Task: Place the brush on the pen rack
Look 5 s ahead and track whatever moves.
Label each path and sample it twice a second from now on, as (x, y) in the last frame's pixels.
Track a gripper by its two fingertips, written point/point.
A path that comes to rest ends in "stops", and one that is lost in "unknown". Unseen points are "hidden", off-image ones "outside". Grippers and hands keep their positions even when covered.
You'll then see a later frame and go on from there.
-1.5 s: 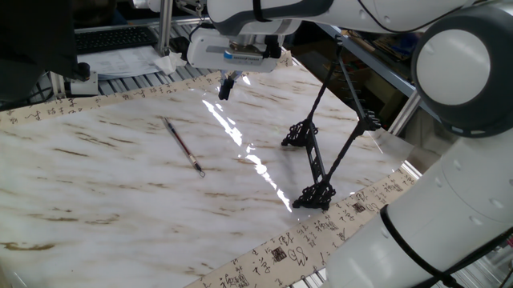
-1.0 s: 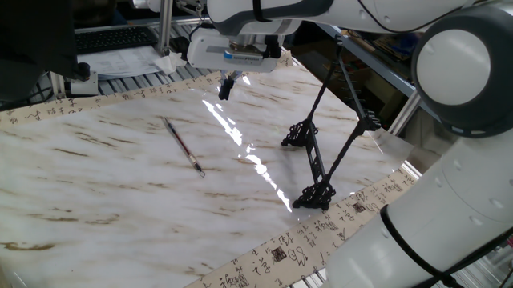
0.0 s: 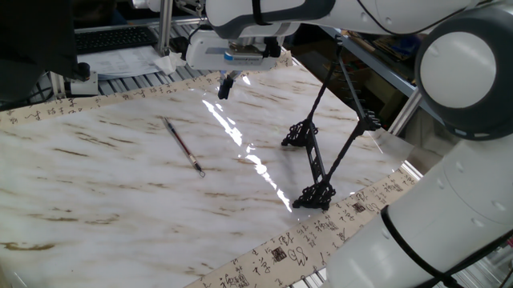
gripper: (223, 99)/(223, 99) (223, 99)/(223, 99) (223, 99)/(223, 99) (222, 98)/(222, 98) (219, 99)/(219, 99) (209, 112)/(209, 112) (202, 125)/(202, 125) (200, 137)/(200, 137) stops

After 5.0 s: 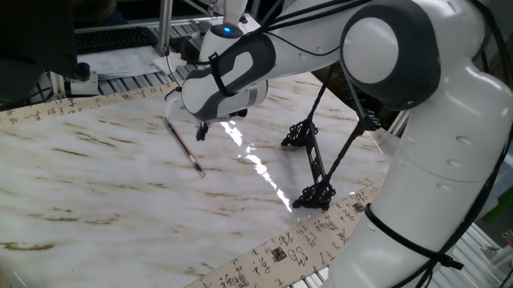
gripper: (200, 140)/(200, 140) (201, 140)/(201, 140) (199, 139)/(199, 139) (188, 133)/(188, 133) (185, 136)/(185, 136) (185, 137)/(185, 137) stops

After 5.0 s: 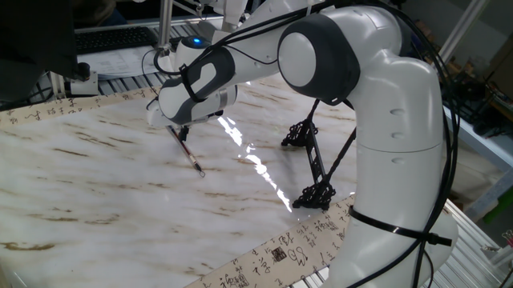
gripper: (182, 140)/(182, 140) (182, 140)/(182, 140) (182, 140)/(182, 140) (182, 140)/(182, 140) (182, 140)/(182, 140) (182, 140)/(182, 140) (182, 140)/(182, 140) (194, 140)/(167, 145) stops

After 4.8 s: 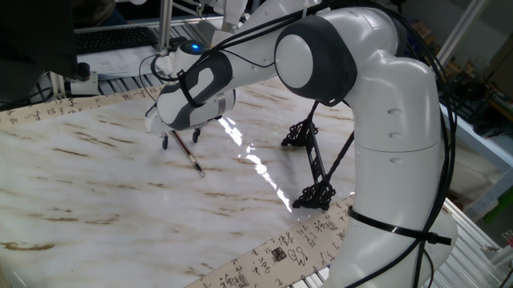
calligraphy brush: (184, 146) (184, 146) (184, 146) (183, 147) (182, 148) (182, 148) (181, 145) (182, 141) (188, 137) (198, 132) (205, 126)
gripper: (193, 142)/(167, 148) (193, 142)/(166, 148) (193, 142)/(166, 148) (193, 142)/(166, 148) (193, 142)/(166, 148) (193, 142)/(166, 148) (180, 144)/(179, 144) (181, 139)/(180, 139) (184, 137)/(183, 138) (193, 132)/(192, 132) (200, 126)/(199, 127)

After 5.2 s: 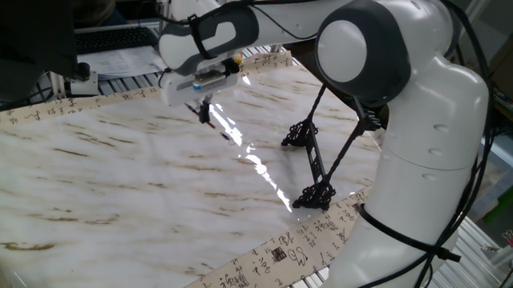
calligraphy brush: (208, 122) (217, 115) (220, 111) (222, 108) (224, 105) (225, 103) (225, 101) (225, 102) (224, 102) (227, 104) (238, 109)
gripper: (204, 123)/(204, 123) (214, 115)/(213, 115) (217, 112)/(217, 112) (220, 107)/(219, 108) (221, 104)/(221, 104) (222, 101)/(222, 101) (223, 101)/(222, 101) (223, 101)/(222, 101) (223, 101)/(222, 101) (225, 103)/(224, 103) (231, 107)/(231, 107)

